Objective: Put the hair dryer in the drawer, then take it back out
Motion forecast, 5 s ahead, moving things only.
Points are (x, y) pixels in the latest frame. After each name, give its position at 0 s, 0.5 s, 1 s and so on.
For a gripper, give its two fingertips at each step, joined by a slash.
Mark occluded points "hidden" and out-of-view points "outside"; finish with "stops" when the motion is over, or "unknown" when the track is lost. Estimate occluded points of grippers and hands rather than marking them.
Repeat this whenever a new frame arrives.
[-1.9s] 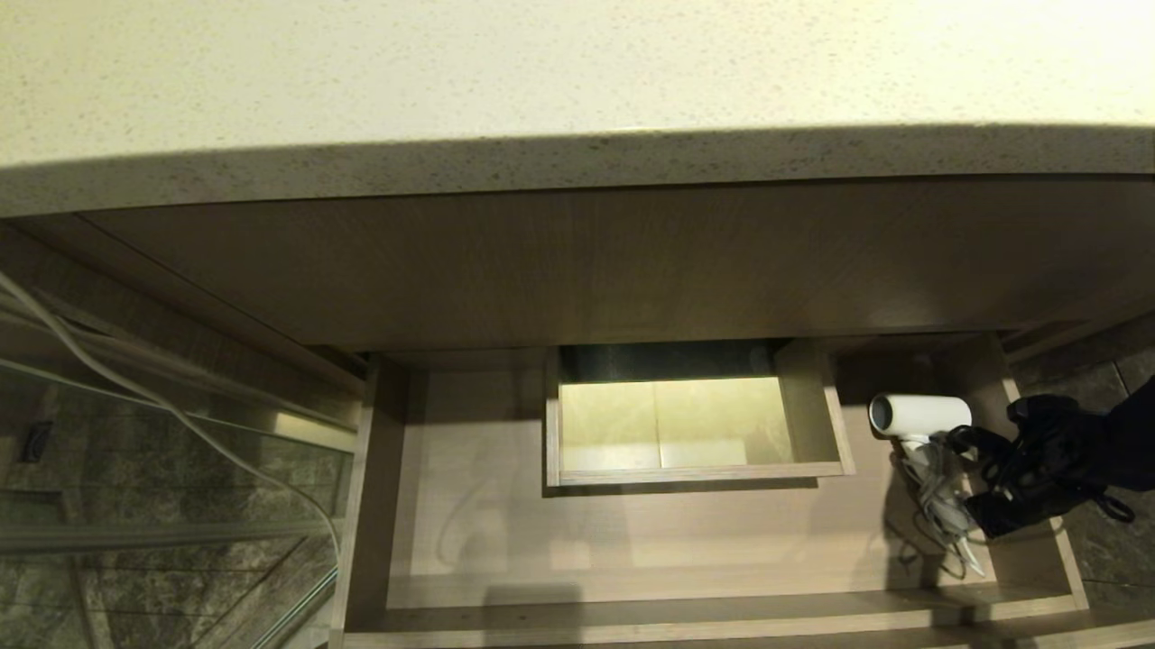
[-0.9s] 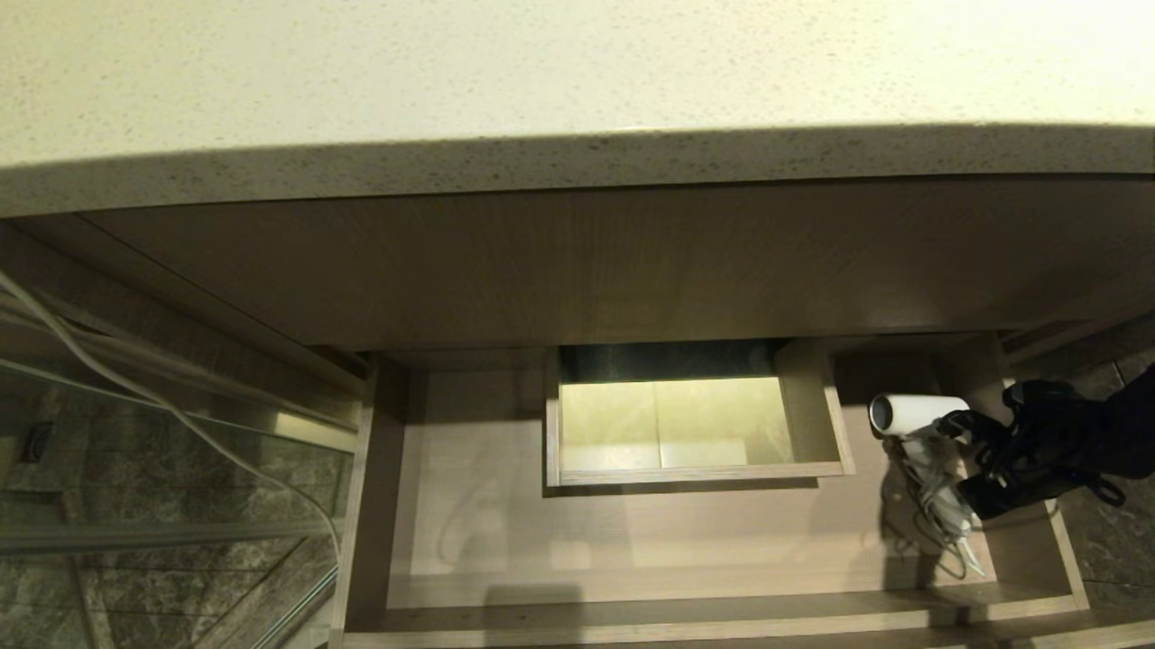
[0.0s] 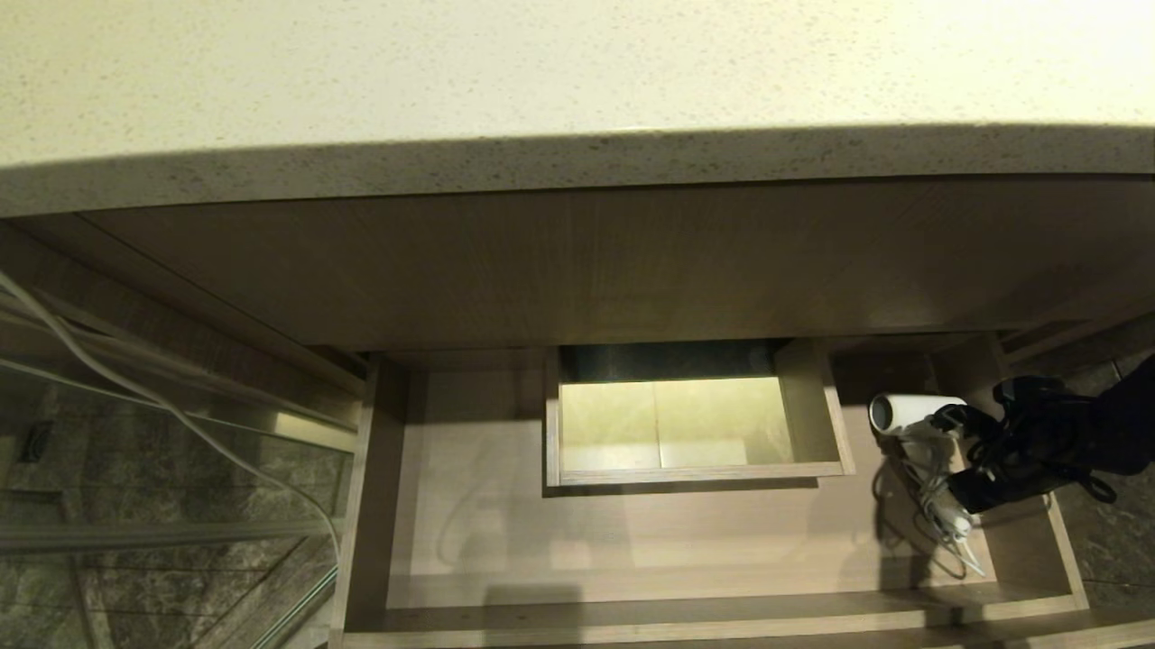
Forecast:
white hair dryer with wrapped cord: (928, 460) (928, 460) (928, 460) (928, 460) (925, 455) (923, 448) (922, 438) (924, 437) (928, 435) stops
robot's right gripper: (940, 493)/(986, 476) (922, 500)/(976, 482) (905, 503)/(961, 487) (900, 500)/(957, 484) (915, 492)/(940, 484) (920, 482)/(943, 474) (927, 470)/(950, 461) (932, 465)/(955, 455) (940, 456)/(963, 447) (952, 452)/(975, 442) (965, 452)/(977, 446)

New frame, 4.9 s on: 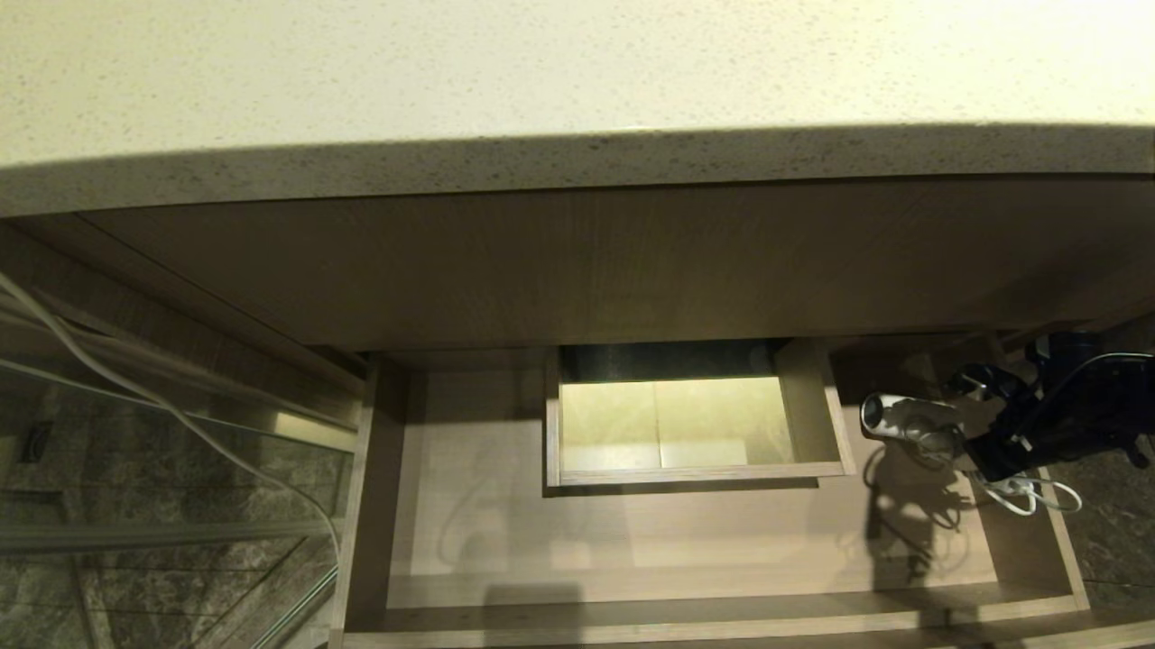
white hair dryer with wrapped cord: (935, 438) (937, 445) (938, 452) (941, 459) (946, 471) (964, 465) (982, 459) (1011, 467) (986, 480) (901, 491) (890, 505)
robot's right gripper: (957, 452)/(980, 442) (976, 457)/(979, 455) (980, 456)/(984, 455) (988, 450)/(991, 448) (1003, 448)/(1006, 447) (1028, 451)/(1030, 449) (1064, 437)/(1067, 435) (1113, 437)/(1116, 434) outside outside outside

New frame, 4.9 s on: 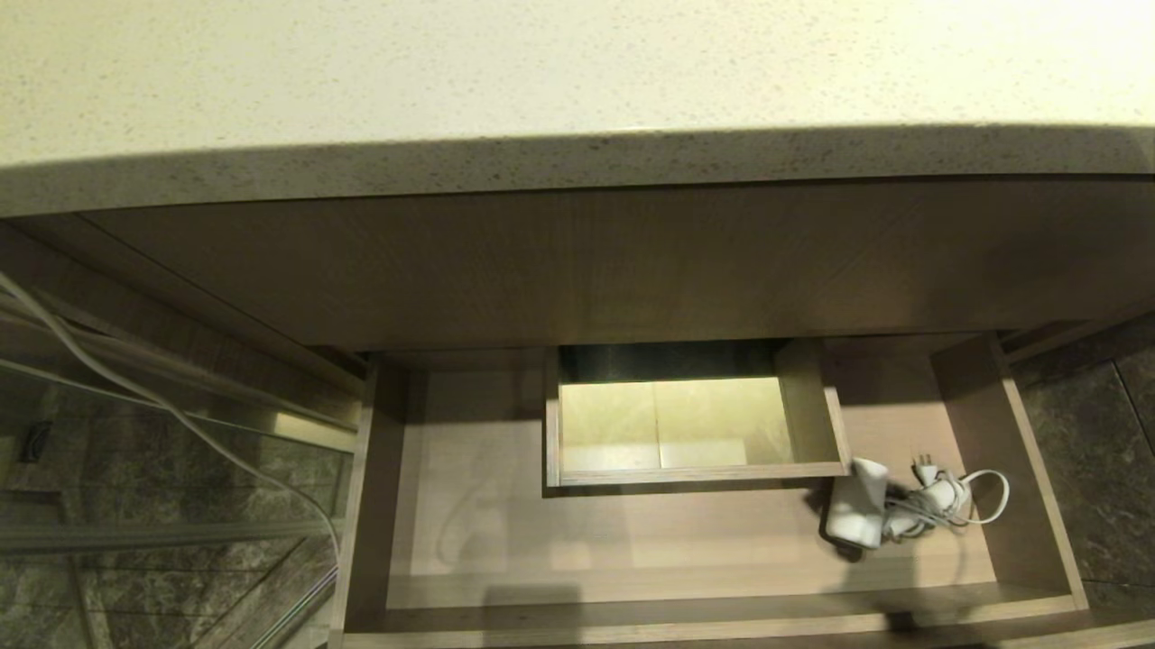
robot's right gripper: outside outside (1123, 458)/(1124, 456) (1064, 474)/(1065, 473) (1051, 489)/(1052, 488) (1040, 481)/(1040, 479) (1027, 490)/(1028, 489) (1030, 490)/(1030, 489) (1019, 481)/(1023, 476) (1010, 498)/(1030, 467) (998, 504)/(1020, 461)

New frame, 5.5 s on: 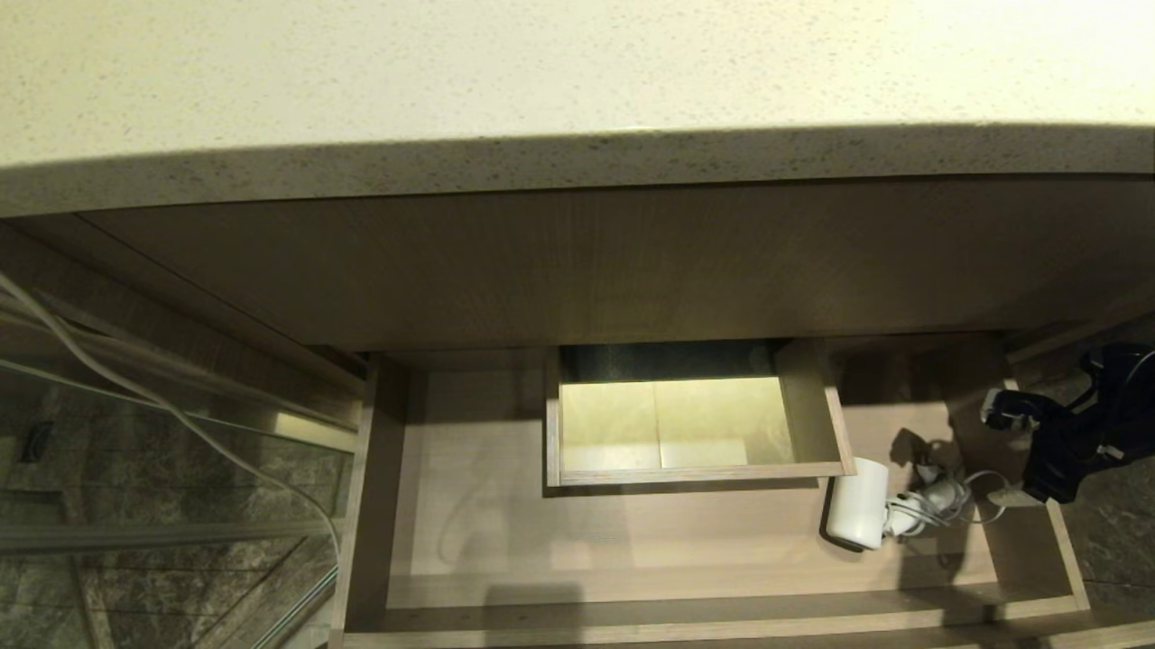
robot's right gripper: (992, 490)/(1009, 437) (983, 490)/(994, 433) (969, 494)/(977, 436) (965, 509)/(969, 450) (947, 530)/(945, 470) (931, 529)/(929, 469) (920, 526)/(920, 466) (917, 535)/(915, 474) (908, 527)/(906, 466) (912, 528)/(907, 466) (911, 514)/(908, 482)

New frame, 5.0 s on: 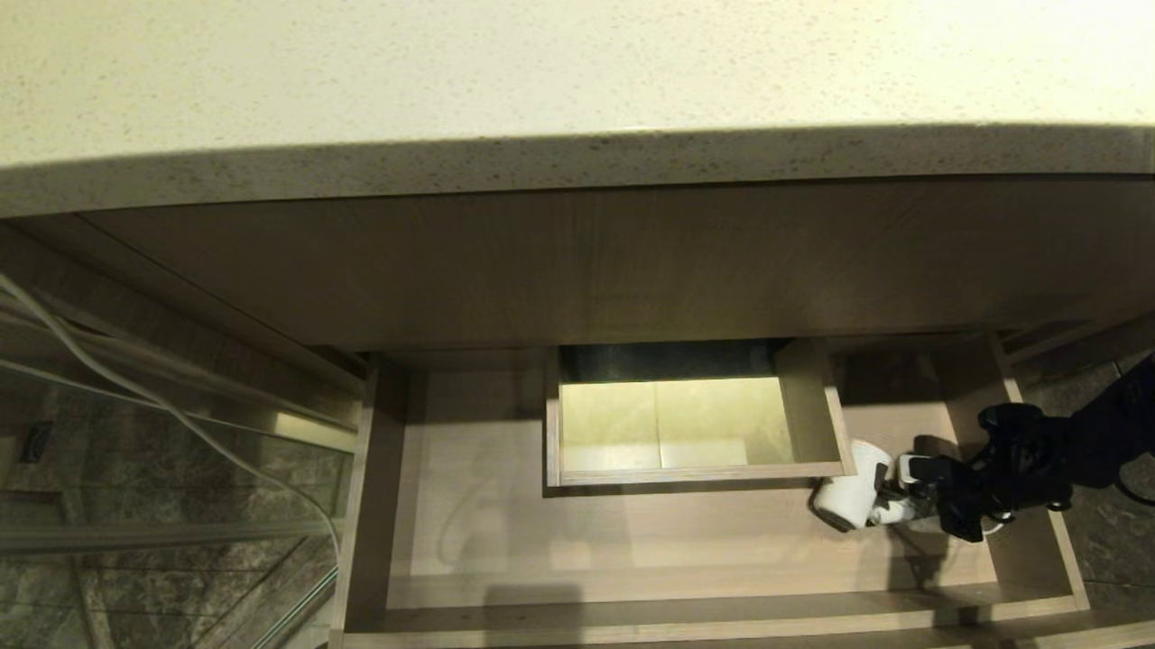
white hair dryer with wrapped cord: (886, 496) (888, 488) (898, 481) (911, 474) (919, 473) (932, 467) (949, 456) (984, 436) (1019, 452) (1052, 470) (1066, 471)
robot's right gripper: (911, 514)/(908, 482) (915, 508)/(912, 478) (929, 499)/(926, 469) (945, 493)/(943, 462) (954, 490)/(951, 458) (968, 485)/(965, 451) (987, 472)/(985, 436) (1024, 444)/(1024, 406) (1077, 475)/(1075, 429) (1124, 505)/(1120, 451) (1153, 516)/(1151, 452)

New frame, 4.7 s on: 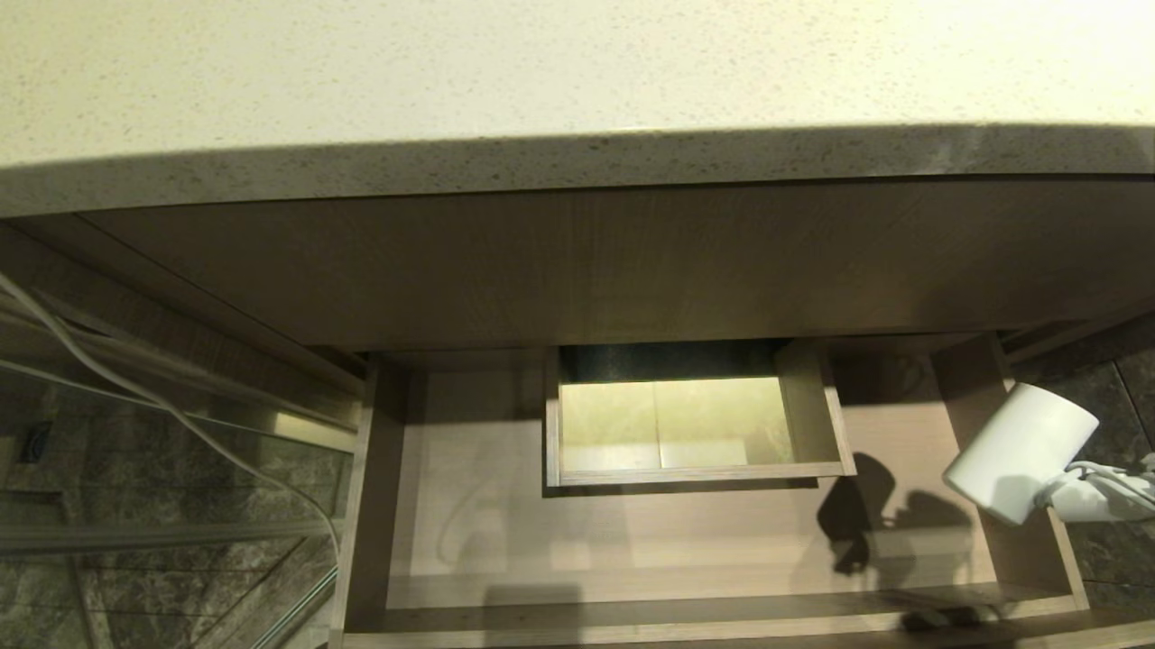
white hair dryer with wrapped cord: (1068, 471) (1064, 472) (1070, 453) (1095, 414) (1125, 361) (1147, 294) (1148, 263) (1151, 182) hidden hidden hidden
robot's right gripper: (1151, 505)/(1147, 446) outside (1153, 498)/outside outside outside outside outside outside outside outside outside

